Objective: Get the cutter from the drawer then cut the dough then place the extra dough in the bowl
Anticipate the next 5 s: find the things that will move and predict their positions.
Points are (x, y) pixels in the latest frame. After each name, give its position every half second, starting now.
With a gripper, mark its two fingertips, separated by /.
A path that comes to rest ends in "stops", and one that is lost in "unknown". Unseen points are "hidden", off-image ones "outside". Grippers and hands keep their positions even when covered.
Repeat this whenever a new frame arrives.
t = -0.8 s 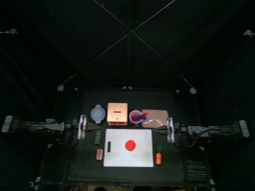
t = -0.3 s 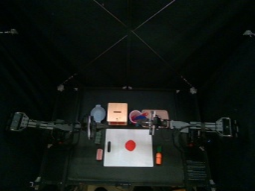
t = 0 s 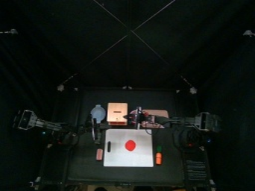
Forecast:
wooden drawer with red front: (118, 117) (118, 117) (118, 117) (118, 117) (118, 117) (118, 117) (118, 117) (117, 118) (117, 121) (117, 124) (117, 127)
left gripper: (112, 128)/(112, 126) (114, 128)/(113, 127) (116, 129)/(115, 128) (119, 129)/(116, 128) (119, 126)/(115, 125) (119, 125)/(116, 124) (118, 125)/(117, 124) (118, 126)/(117, 125) (118, 129)/(116, 128) (118, 132)/(116, 132) (118, 136)/(116, 135)
right gripper: (128, 119)/(128, 120) (123, 116)/(123, 118) (119, 115)/(119, 116) stops

